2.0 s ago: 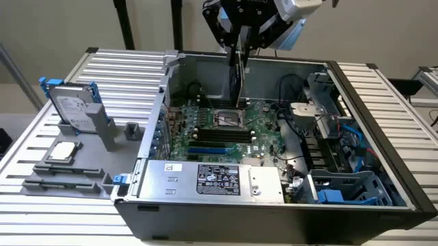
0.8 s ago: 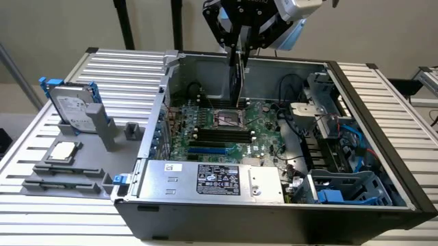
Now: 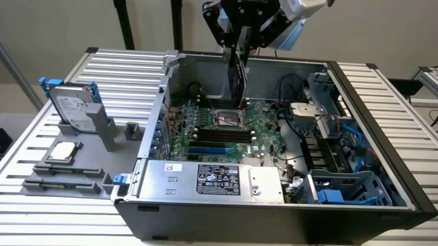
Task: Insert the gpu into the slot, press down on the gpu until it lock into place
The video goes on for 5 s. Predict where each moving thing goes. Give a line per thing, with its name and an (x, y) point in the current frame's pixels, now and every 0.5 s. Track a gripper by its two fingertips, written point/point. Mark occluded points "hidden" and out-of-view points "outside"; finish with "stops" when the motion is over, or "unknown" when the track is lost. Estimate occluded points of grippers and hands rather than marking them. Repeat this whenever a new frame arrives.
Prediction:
graphics card: (237, 77) (236, 77) (236, 77) (235, 77) (234, 77) (234, 78) (233, 79) (232, 81) (231, 82) (231, 84) (230, 86)
gripper: (240, 63)/(231, 63) (239, 64)/(230, 64) (238, 64)/(230, 65) (237, 65)/(229, 66) (237, 66)/(229, 68) (236, 68)/(229, 70) (236, 70)/(229, 72) (235, 72)/(229, 74) (235, 74)/(229, 77) (234, 76)/(229, 80) (234, 78)/(229, 82)

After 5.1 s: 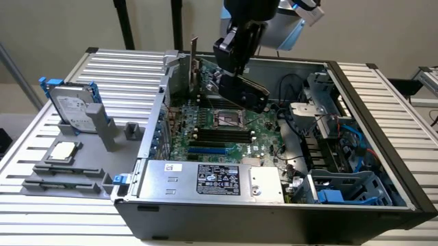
graphics card: (230, 86) (230, 88) (229, 90) (228, 92) (227, 95) (226, 97) (225, 101) (222, 105) (220, 110) (218, 114) (217, 117)
gripper: (234, 78)/(229, 82) (233, 80)/(230, 85) (233, 82)/(230, 87) (232, 84)/(230, 89) (232, 86)/(231, 91) (231, 89)/(230, 94) (229, 92)/(228, 97) (226, 96)/(225, 102) (225, 101)/(225, 107) (223, 106)/(223, 112) (220, 110)/(219, 116)

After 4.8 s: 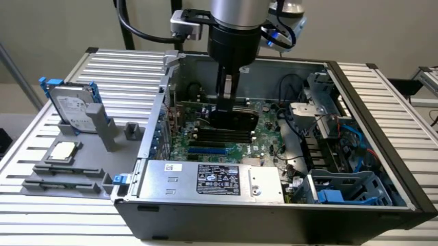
graphics card: (217, 117) (216, 118) (215, 120) (214, 122) (213, 123) (211, 125) (211, 127) (210, 128) stops
gripper: (221, 108)/(221, 114) (218, 112)/(217, 118) (216, 115)/(216, 121) (216, 115)/(216, 121) (216, 116)/(216, 122) (216, 117)/(215, 123) (215, 118)/(214, 124) (214, 119)/(214, 125) stops

